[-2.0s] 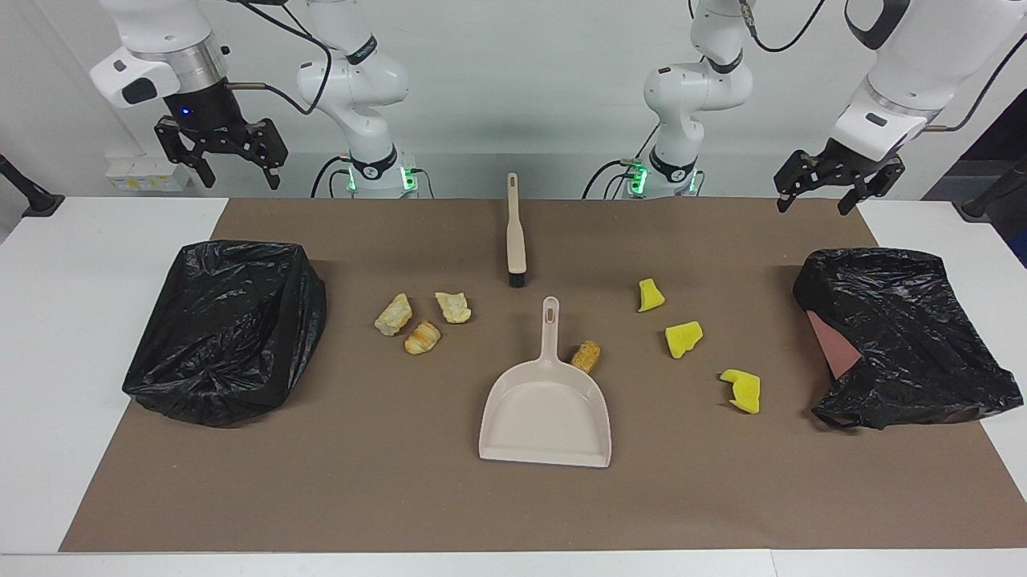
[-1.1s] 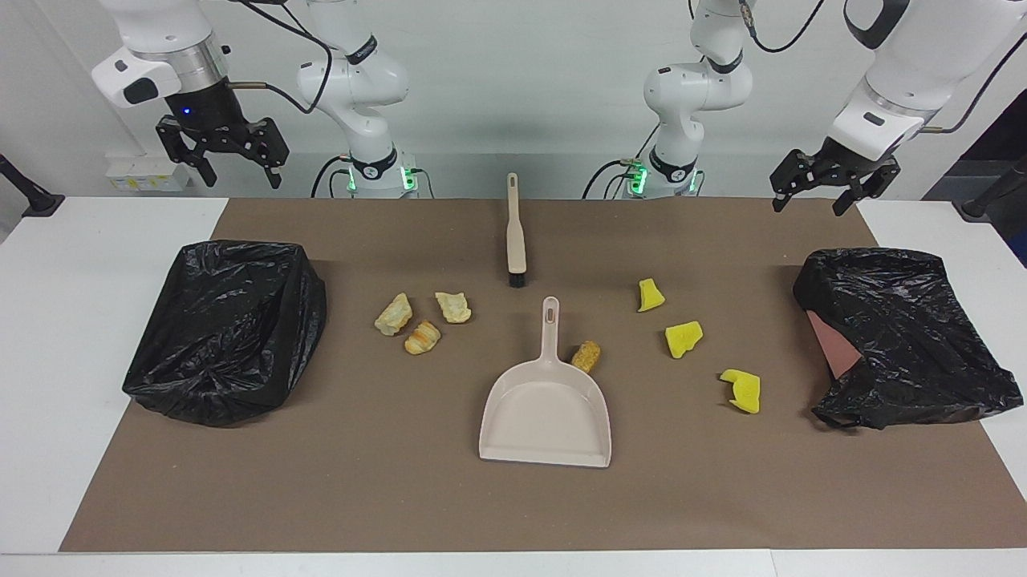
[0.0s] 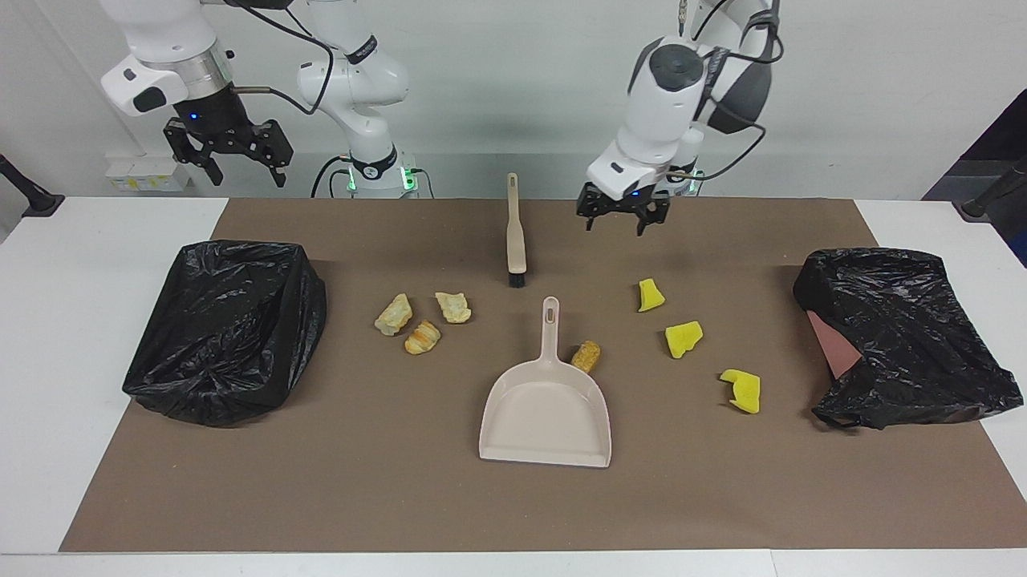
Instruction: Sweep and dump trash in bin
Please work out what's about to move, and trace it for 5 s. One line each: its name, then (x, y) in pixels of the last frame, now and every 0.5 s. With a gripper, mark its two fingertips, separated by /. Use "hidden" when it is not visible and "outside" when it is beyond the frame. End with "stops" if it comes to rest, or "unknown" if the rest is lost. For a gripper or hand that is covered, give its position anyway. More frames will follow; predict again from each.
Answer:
beige hand brush: (515, 234) (515, 234) (515, 234) (515, 234) (515, 234) (515, 236) (564, 243) (634, 280) (754, 330) (771, 351) (737, 348)
yellow sponge piece: (741, 389) (741, 389) (741, 389) (741, 389) (741, 389) (741, 389) (741, 389) (741, 389) (741, 389) (737, 386) (713, 371)
robot's left gripper: (586, 228)/(631, 232) (528, 225)/(568, 228) (500, 208)/(538, 211) (499, 210)/(524, 212) (505, 212)/(515, 213) (526, 207)/(536, 207) (582, 234)/(593, 232) (664, 273)/(675, 272) (741, 302)/(752, 302) (764, 331)/(776, 332) (726, 318)/(737, 320)
robot's right gripper: (221, 181)/(279, 183) (234, 196)/(291, 194) (237, 201)/(293, 198) (232, 201)/(288, 198) (232, 201)/(288, 197) (233, 202)/(289, 198) (311, 216)/(365, 218) (424, 276)/(473, 280) (511, 318)/(557, 324) (526, 332)/(571, 334) (538, 337)/(555, 337)

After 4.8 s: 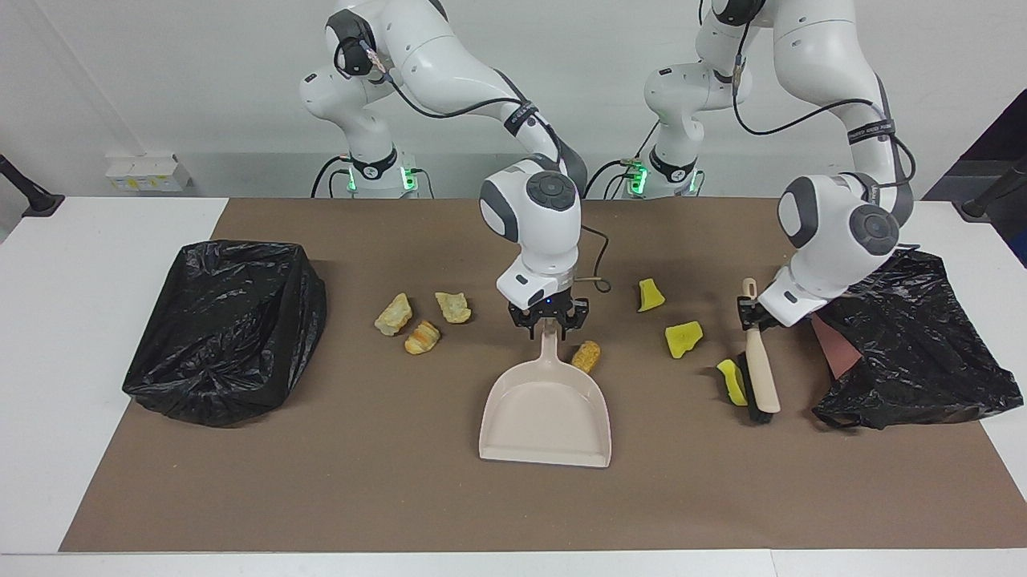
beige hand brush: (757, 357) (712, 337) (671, 323) (637, 321) (593, 309) (567, 294) (639, 286) (687, 277) (675, 271) (621, 273) (559, 272)
beige dustpan: (546, 402) (536, 391) (522, 373) (508, 340) (524, 332) stops
yellow sponge piece: (650, 295) (650, 295) (650, 295) (650, 295) (650, 295) (650, 295) (650, 295) (650, 295) (647, 295) (608, 300) (539, 308)
yellow sponge piece: (684, 338) (661, 329) (637, 323) (599, 324) (547, 315) (514, 311) (515, 312) (516, 313) (518, 314) (517, 318) (513, 326)
yellow sponge piece: (732, 381) (690, 358) (651, 343) (616, 344) (572, 330) (536, 321) (540, 323) (543, 324) (546, 325) (545, 328) (542, 335)
golden brown nugget: (586, 357) (586, 357) (586, 357) (582, 355) (562, 349) (530, 349) stops
robot's left gripper: (749, 329)/(761, 330) (702, 303)/(713, 305) (664, 291)/(675, 293) (626, 294)/(637, 295) (579, 281)/(589, 282) (549, 265)/(559, 265) (631, 255)/(642, 254) (667, 247)/(677, 243) (628, 253)/(637, 250) (576, 260)/(585, 258) (539, 246)/(549, 246)
robot's right gripper: (530, 335)/(565, 336) (532, 337)/(547, 336) (459, 316)/(471, 306) (443, 323)/(446, 310) (463, 322)/(465, 309) stops

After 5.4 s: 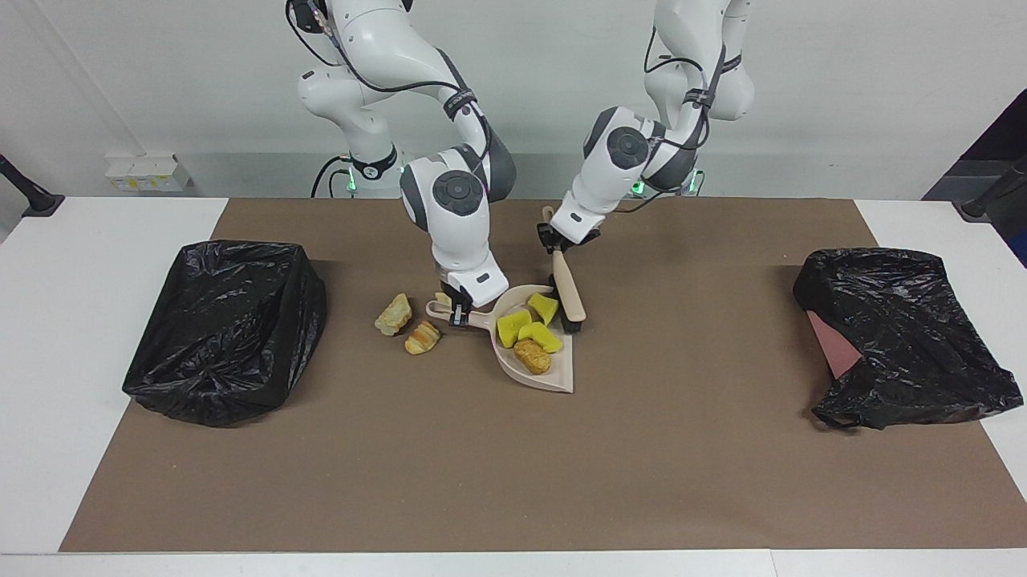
beige hand brush: (565, 276) (600, 280) (572, 262) (550, 249) stops
beige dustpan: (523, 335) (501, 344) (401, 326) (250, 285) (177, 267) (156, 270) (143, 269) (151, 253) (164, 242) (250, 219) (382, 296)
yellow sponge piece: (542, 308) (531, 317) (442, 297) (296, 258) (228, 244) (223, 249) (223, 254) (228, 255) (228, 255) hidden (228, 255)
yellow sponge piece: (512, 327) (488, 335) (390, 312) (242, 268) (168, 252) (165, 262) (175, 273) (205, 280) (203, 281) (193, 287) (194, 298)
yellow sponge piece: (541, 337) (516, 346) (417, 328) (265, 284) (201, 268) (207, 276) (215, 283) stops
golden brown nugget: (533, 357) (504, 367) (398, 347) (241, 303) (181, 289) (204, 299) (226, 308) stops
robot's left gripper: (566, 258)/(576, 257) (572, 250)/(582, 248) (538, 227)/(548, 226) (532, 230)/(542, 229) (530, 242)/(566, 238) (587, 272)/(627, 271) (673, 269)/(718, 271) (748, 250)/(797, 253) (769, 233)/(822, 235) (763, 229)/(816, 233) (769, 219)/(823, 223)
robot's right gripper: (454, 328)/(457, 315) (400, 322)/(406, 309) (258, 274)/(268, 261) (117, 239)/(129, 227) (67, 236)/(76, 222) (54, 240)/(60, 224) (73, 212)/(84, 197) (79, 189)/(90, 175) (116, 138)/(130, 126) (240, 165)/(257, 159) (358, 224)/(375, 221)

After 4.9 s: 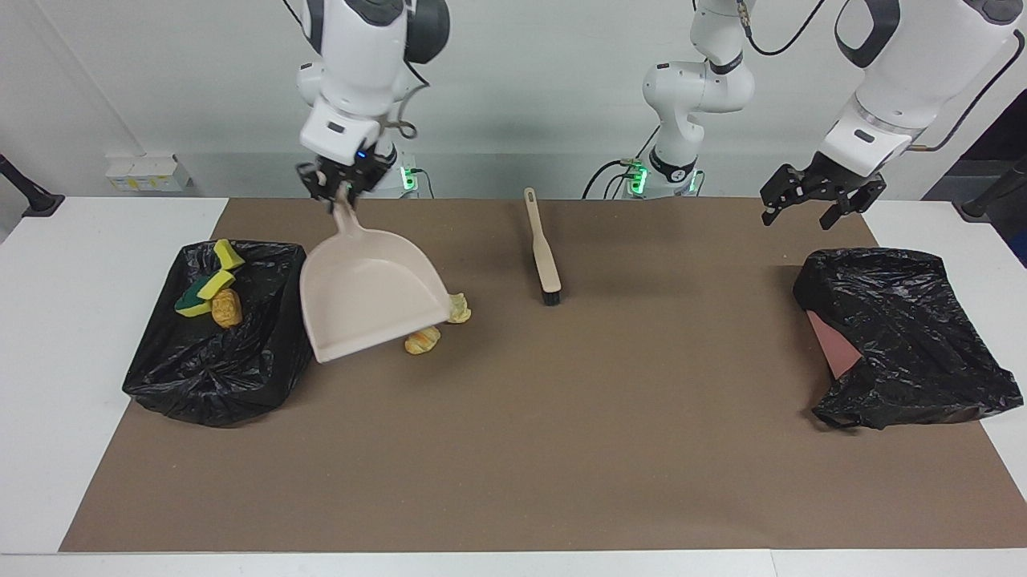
beige hand brush: (544, 250) (544, 250) hidden hidden (544, 250) (544, 250) (544, 250) (544, 250) (544, 250) (531, 252) (468, 262)
beige dustpan: (369, 287) (452, 342) (535, 384) (561, 408) stops
robot's left gripper: (769, 220)/(822, 224) (767, 217)/(822, 220) (757, 216)/(812, 221) (762, 213)/(818, 217) (764, 212)/(820, 216) (766, 211)/(821, 215) (720, 223)/(774, 228) (645, 267)/(695, 274) (572, 310)/(619, 313) (548, 321)/(594, 323) (539, 336)/(569, 337)
robot's right gripper: (334, 212)/(352, 209) (450, 278)/(466, 277) (537, 325)/(552, 324) (545, 343)/(560, 343) (531, 320)/(577, 317) (509, 234)/(553, 229) (509, 221)/(548, 213) (515, 224)/(551, 216) (518, 224)/(541, 219) (522, 226)/(532, 224) (467, 223)/(478, 222)

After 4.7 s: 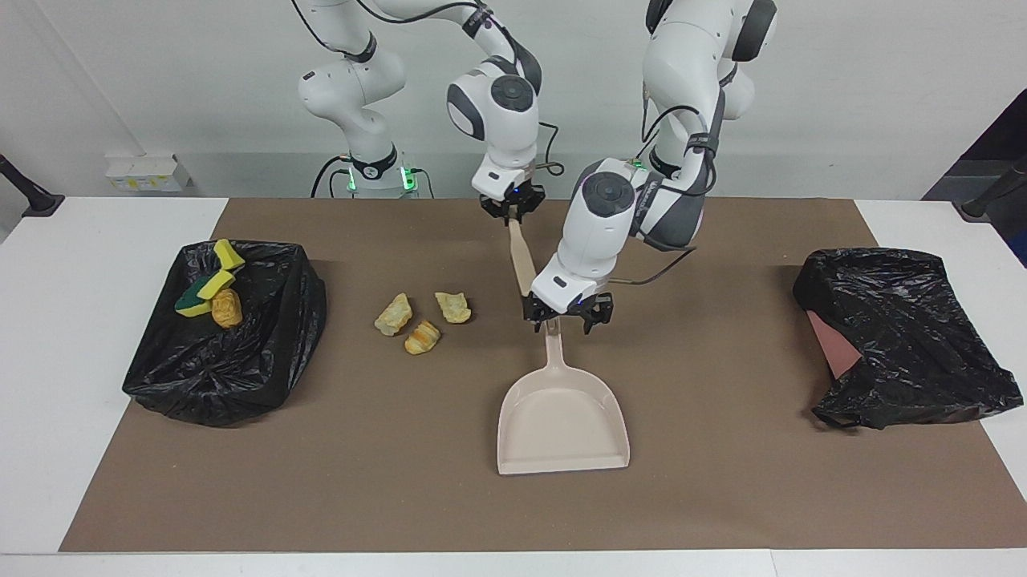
beige hand brush: (522, 253) (431, 267) (380, 279) (391, 282) (403, 282) (390, 278) (373, 283) (405, 302) (452, 296) (503, 278) (486, 263)
beige dustpan: (562, 410) (562, 410) (563, 410) (562, 405) (571, 400) (589, 378) (590, 321) (583, 293) (572, 293) (562, 296) (559, 304)
pale bread piece: (393, 314) (393, 314) (395, 314) (411, 311) (425, 309) (429, 310) (427, 311) (432, 309) (471, 299) (525, 291) (544, 296)
pale bread piece: (454, 306) (454, 306) (454, 306) (454, 306) (455, 306) (457, 306) (457, 306) (458, 305) (491, 291) (538, 276) (555, 278)
orange-striped croissant piece: (422, 338) (422, 338) (422, 338) (424, 337) (429, 337) (435, 338) (435, 338) (441, 338) (483, 332) (532, 331) (549, 337)
robot's left gripper: (537, 329)/(582, 331) (548, 339)/(563, 339) (551, 342)/(571, 343) (552, 340)/(567, 341) (582, 321)/(598, 324) (619, 279)/(633, 285) (638, 245)/(649, 254) (639, 247)/(647, 258) (625, 252)/(632, 263) (615, 264)/(621, 274) (615, 269)/(621, 280)
robot's right gripper: (505, 223)/(515, 221) (438, 228)/(450, 228) (366, 244)/(378, 245) (371, 249)/(382, 249) (399, 247)/(410, 246) (355, 234)/(368, 234) (364, 248)/(376, 248) (396, 270)/(407, 269) (454, 260)/(465, 258) (503, 244)/(513, 240) (475, 224)/(486, 220)

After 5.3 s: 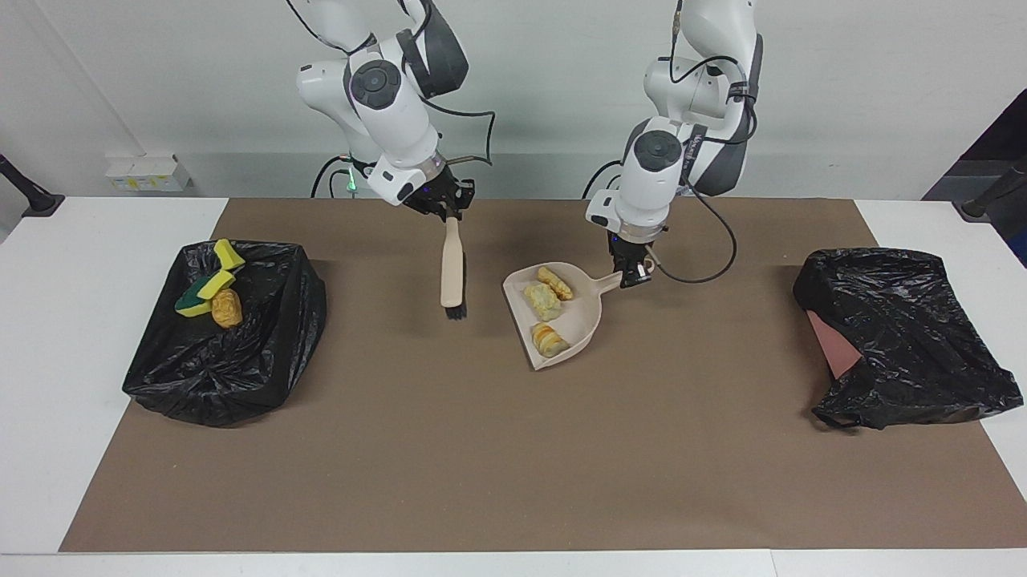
beige hand brush: (452, 256) (449, 250) (480, 244) (510, 244) stops
beige dustpan: (560, 309) (572, 316) (617, 305) (721, 288) (819, 275) (892, 270) (965, 268) (988, 266) (989, 267) (943, 275) (876, 288)
pale bread piece: (542, 301) (554, 306) (597, 293) (696, 274) (793, 263) (849, 258) (890, 258) (866, 280) (863, 282) (863, 282) hidden
pale bread piece: (555, 284) (567, 287) (612, 273) (713, 255) (809, 245) (850, 257) (862, 289) (853, 302) (852, 303) (852, 303) hidden
orange-striped croissant piece: (549, 340) (562, 346) (608, 337) (709, 320) (805, 305) (853, 309) (879, 327) (868, 340) (867, 341) (867, 341) hidden
robot's left gripper: (618, 276)/(625, 287) (665, 271)/(672, 283) (737, 259)/(746, 272) (819, 258)/(828, 272) (916, 240)/(926, 253) (1005, 230)/(1015, 244) outside outside outside outside (903, 209)/(921, 218)
robot's right gripper: (445, 218)/(457, 216) (455, 203)/(466, 202) (502, 208)/(513, 208) (505, 215)/(515, 214) (507, 219)/(524, 218) (485, 229)/(526, 227) (406, 243)/(454, 246) (304, 244)/(359, 245) (250, 191)/(308, 195) (238, 188)/(296, 192) (236, 187)/(295, 189)

